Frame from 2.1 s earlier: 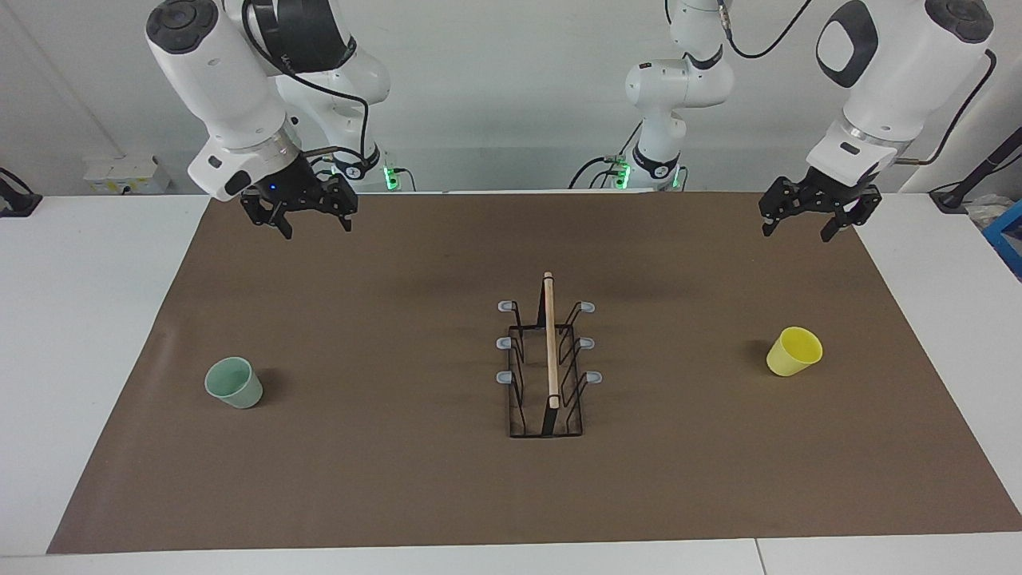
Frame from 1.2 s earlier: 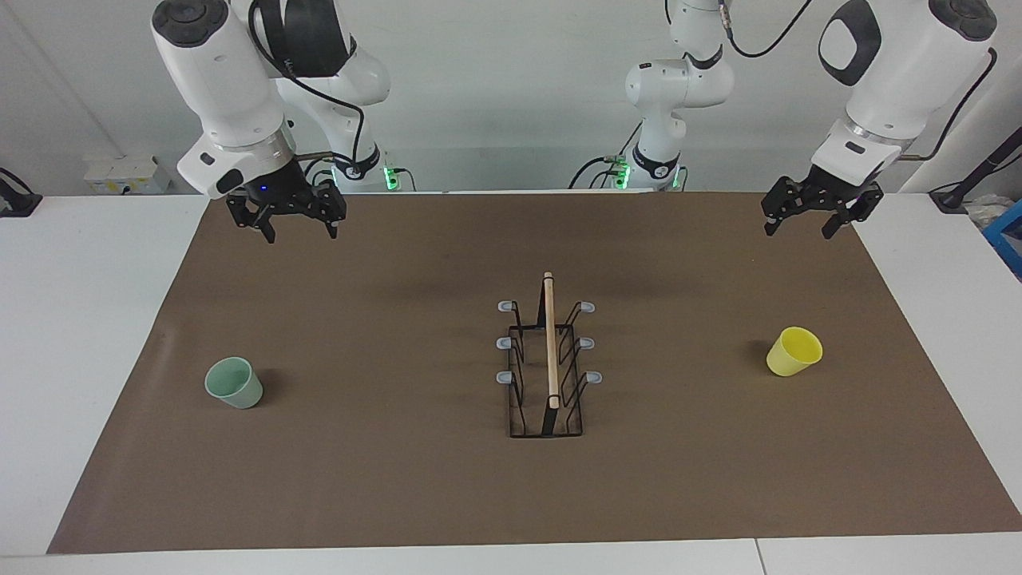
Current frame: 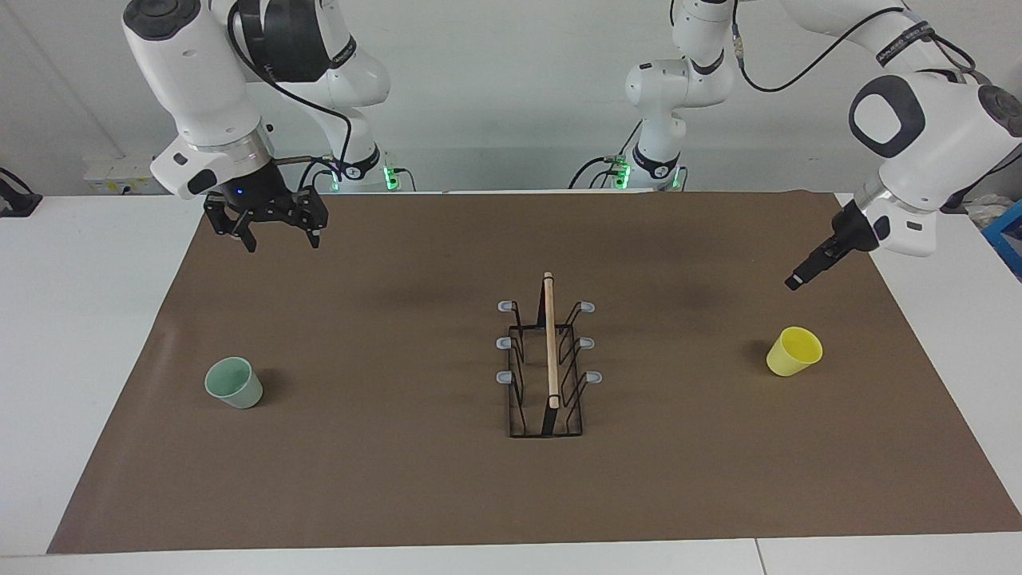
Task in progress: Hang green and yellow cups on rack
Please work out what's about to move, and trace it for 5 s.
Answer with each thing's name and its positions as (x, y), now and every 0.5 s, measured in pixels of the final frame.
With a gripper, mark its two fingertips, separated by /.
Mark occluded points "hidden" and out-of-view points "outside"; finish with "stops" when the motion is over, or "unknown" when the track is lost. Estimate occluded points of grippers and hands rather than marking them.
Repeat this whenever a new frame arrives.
yellow cup: (794, 351) (794, 351) (794, 351) (794, 351) (793, 352) (792, 353) (785, 361) (787, 371) (802, 369) (813, 364) (774, 327)
robot's left gripper: (794, 285)/(819, 264) (824, 334)/(829, 299) (855, 369)/(850, 330) (849, 385)/(827, 346) (818, 375)/(788, 339) (805, 384)/(771, 350) (798, 391)/(766, 360) (792, 399)/(767, 376) (822, 406)/(796, 382) (834, 398)/(813, 375) (777, 360)/(776, 345)
robot's right gripper: (255, 247)/(313, 244) (228, 256)/(286, 240) (228, 285)/(272, 253) (213, 296)/(239, 259) (207, 294)/(225, 255) (201, 297)/(212, 257) (237, 335)/(234, 293) (244, 360)/(240, 319) (268, 379)/(264, 340) (266, 385)/(263, 348) (258, 391)/(254, 355)

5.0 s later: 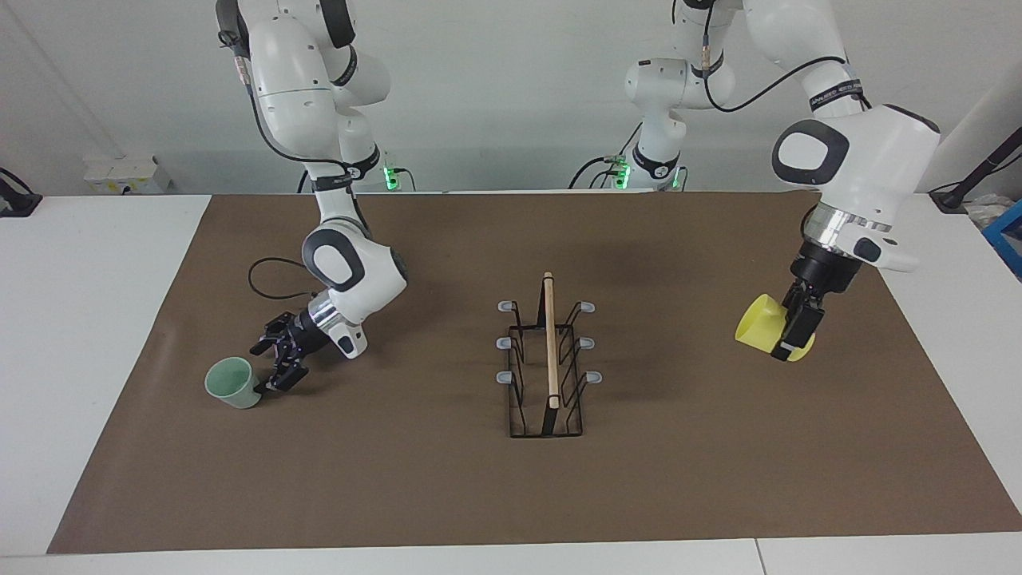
green cup: (233, 383) (232, 383) (228, 383) (226, 382) (224, 381) (222, 379) (225, 365) (230, 343) (294, 312) (368, 296) (422, 276)
yellow cup: (774, 327) (695, 303) (631, 306) (600, 308) (587, 307) (580, 314) stops
robot's left gripper: (777, 360)/(776, 345) (683, 328)/(705, 324) (606, 322)/(635, 324) (589, 328)/(617, 331) (573, 322)/(601, 325) (560, 308)/(602, 312) (606, 304)/(651, 308) (703, 293)/(752, 299) (761, 255)/(817, 262) (779, 229)/(835, 237) (784, 230)/(839, 236)
robot's right gripper: (258, 391)/(254, 355) (249, 398)/(240, 363) (238, 402)/(226, 368) (238, 403)/(226, 369) (233, 403)/(223, 379) (233, 405)/(224, 380) (227, 395)/(222, 371) (235, 366)/(244, 342) (282, 328)/(304, 303) (362, 317)/(386, 290) (417, 299)/(438, 269)

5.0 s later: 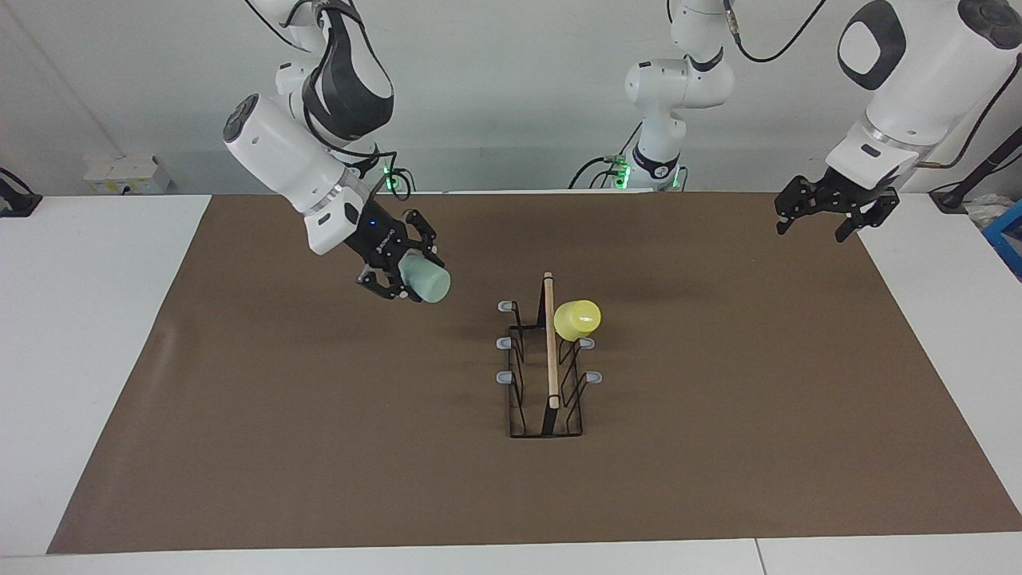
green cup: (422, 276) (428, 273) (445, 269) (488, 256) (512, 254) (512, 269) (513, 279) (515, 285) (518, 288) (516, 296) (517, 301)
robot's right gripper: (417, 299)/(438, 269) (424, 296)/(444, 266) (440, 292)/(458, 260) (486, 277)/(505, 245) (514, 271)/(534, 241) (510, 291)/(530, 263) (510, 298)/(530, 271) (514, 303)/(533, 276) (519, 304)/(539, 277) (514, 315)/(535, 288) (515, 319)/(535, 292)

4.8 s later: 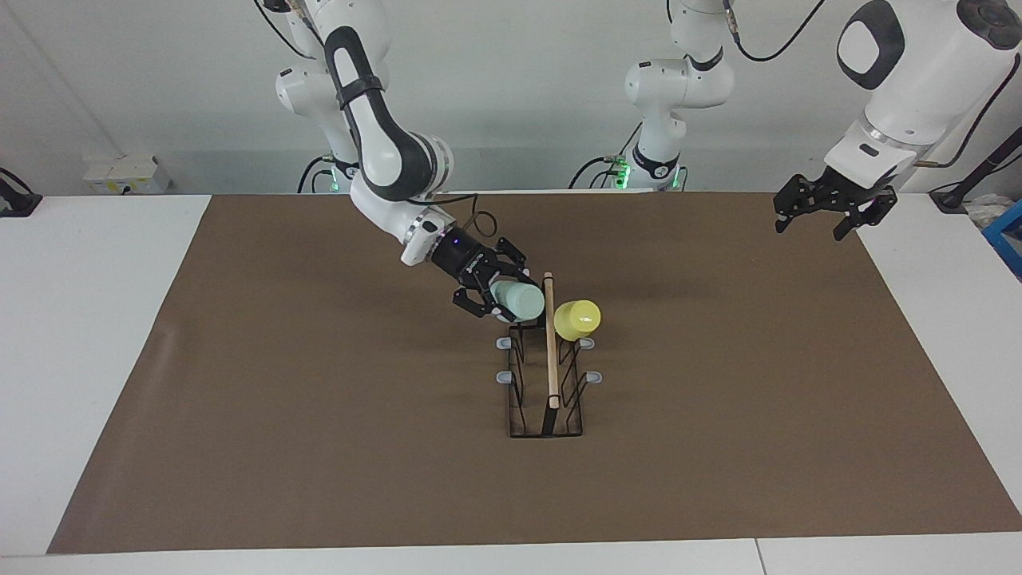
robot's right gripper: (516, 318)/(536, 290) (514, 319)/(534, 293) (513, 312)/(533, 285) (505, 307)/(524, 281) (507, 318)/(525, 293) (503, 323)/(524, 293) (489, 327)/(517, 295) (485, 318)/(511, 286) (448, 327)/(468, 297) (383, 329)/(398, 292) (344, 313)/(361, 270)

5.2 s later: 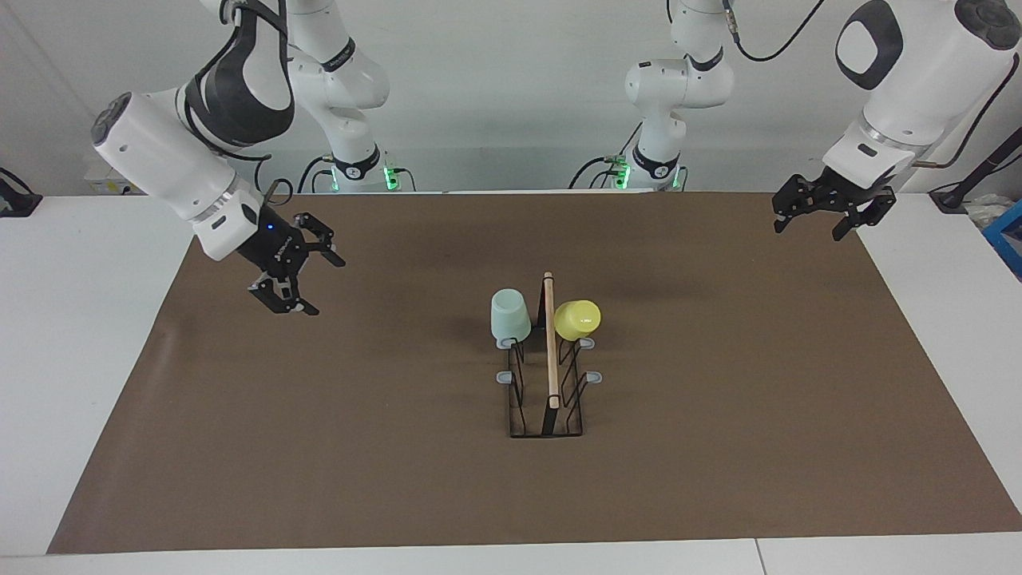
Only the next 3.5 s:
robot's right gripper: (318, 311)/(342, 267) (276, 304)/(315, 264) (263, 288)/(313, 262) (277, 264)/(327, 255) (250, 260)/(302, 261) (241, 258)/(295, 259) (247, 250)/(303, 250) (257, 230)/(315, 229)

